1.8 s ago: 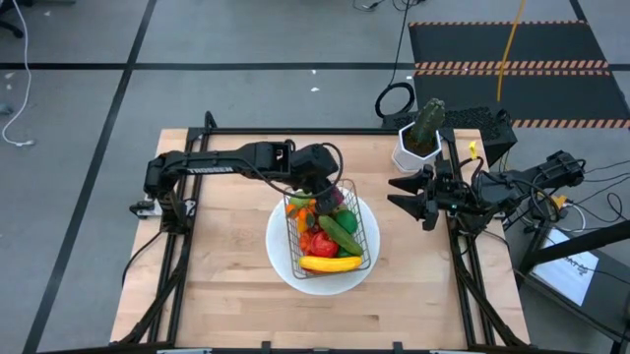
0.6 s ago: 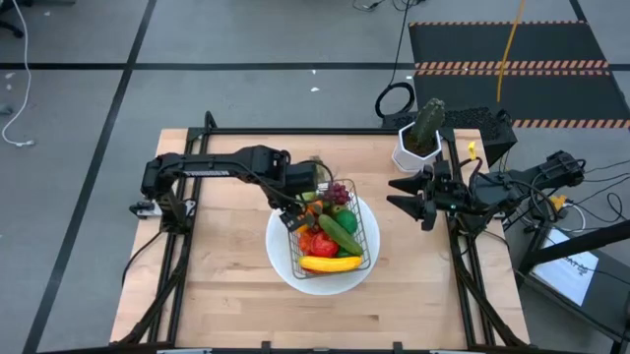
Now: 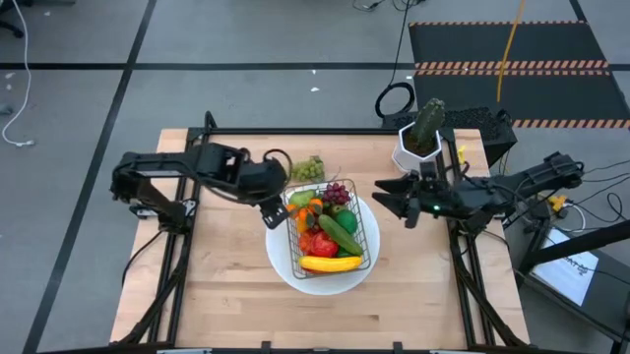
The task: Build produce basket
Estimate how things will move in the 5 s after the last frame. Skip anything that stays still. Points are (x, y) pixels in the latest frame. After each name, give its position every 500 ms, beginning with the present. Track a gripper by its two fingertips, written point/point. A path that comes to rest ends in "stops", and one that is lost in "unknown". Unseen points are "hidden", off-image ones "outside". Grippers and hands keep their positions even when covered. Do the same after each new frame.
green grape bunch: (308, 170) (308, 170) (308, 170) (308, 170) (308, 170) (308, 170) (308, 170) (308, 169) (308, 165) (311, 161) (328, 175)
robot's left gripper: (276, 197)/(282, 206) (272, 188)/(276, 195) (268, 186)/(272, 191) (273, 206)/(277, 210) (275, 194)/(279, 198) (275, 190)/(279, 193) (275, 192)/(279, 196) (273, 199)/(278, 203) (267, 203)/(272, 207) (263, 210)/(267, 214) (263, 222)/(267, 227)
robot's right gripper: (374, 194)/(377, 183) (335, 176)/(342, 164) (321, 146)/(328, 138) (320, 147)/(327, 142) (315, 149)/(323, 145) (313, 158)/(321, 154) (316, 165)/(322, 163) (318, 162)/(319, 162) (314, 157)/(314, 157) (316, 155)/(316, 155) (335, 163)/(335, 163)

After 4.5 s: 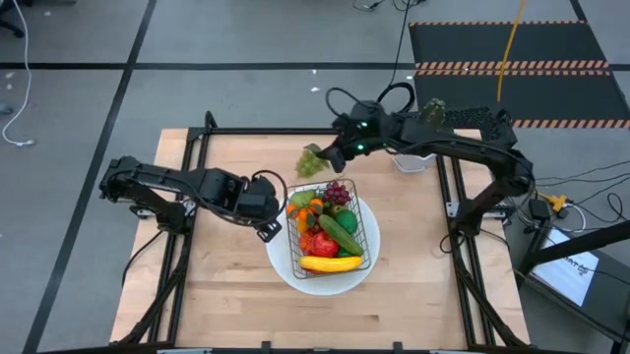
green grape bunch: (311, 161) (329, 176) (346, 190) (346, 193) (347, 194) (343, 221) (340, 236) (333, 232) (316, 238) (301, 247) (298, 247)
robot's left gripper: (263, 210)/(267, 215) (263, 223)/(268, 228) (273, 246)/(277, 250) (262, 253)/(266, 258) (258, 253)/(262, 258) (258, 252)/(262, 257) (257, 250)/(262, 255) (256, 248)/(260, 253) (256, 248)/(260, 253) (253, 254)/(257, 258) (245, 258)/(250, 263)
robot's right gripper: (317, 155)/(317, 155) (336, 164)/(336, 164) (354, 176)/(354, 176) (356, 177)/(356, 177) (356, 184)/(356, 184) (354, 208)/(354, 208) (347, 224)/(347, 224) (346, 224)/(346, 224) (323, 236)/(323, 236) (301, 239)/(301, 239) (299, 237)/(299, 237)

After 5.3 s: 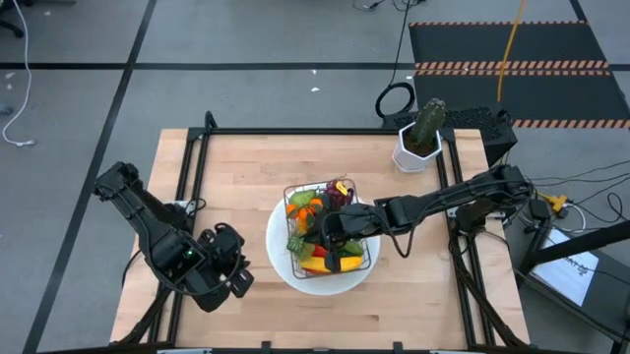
robot's left gripper: (245, 258)/(249, 263) (243, 257)/(248, 262) (243, 251)/(247, 255) (253, 230)/(257, 235) (282, 200)/(285, 206) (292, 169)/(294, 176) (271, 165)/(271, 166) (248, 194)/(248, 195) (266, 203)/(266, 204) (264, 199)/(264, 199) (262, 199)/(262, 199)
robot's right gripper: (301, 238)/(301, 238) (305, 234)/(305, 233) (305, 220)/(308, 209) (324, 198)/(328, 184) (357, 164)/(359, 153) (373, 156)/(373, 155) (378, 174)/(378, 174) (373, 199)/(373, 199) (377, 206)/(377, 206) (381, 209)/(381, 209) (393, 201)/(393, 201)

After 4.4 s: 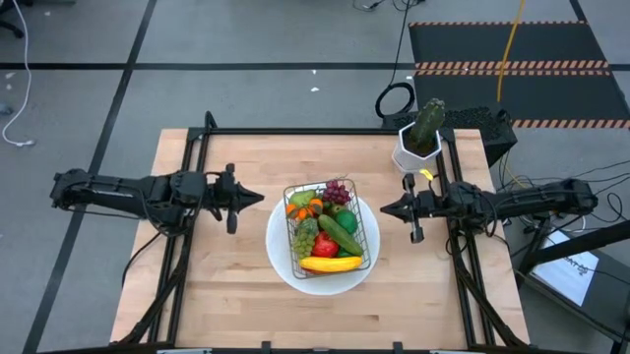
robot's left gripper: (265, 198)/(265, 198) (262, 199)/(262, 199) (262, 198)/(262, 199) (262, 198)/(262, 198) (262, 198)/(262, 198) (258, 199)/(258, 199) (257, 204)/(257, 204) (255, 208)/(255, 208) (252, 210)/(252, 210) (250, 211)/(250, 211) (246, 210)/(246, 210)
robot's right gripper: (380, 209)/(380, 209) (390, 202)/(390, 202) (395, 204)/(395, 204) stops

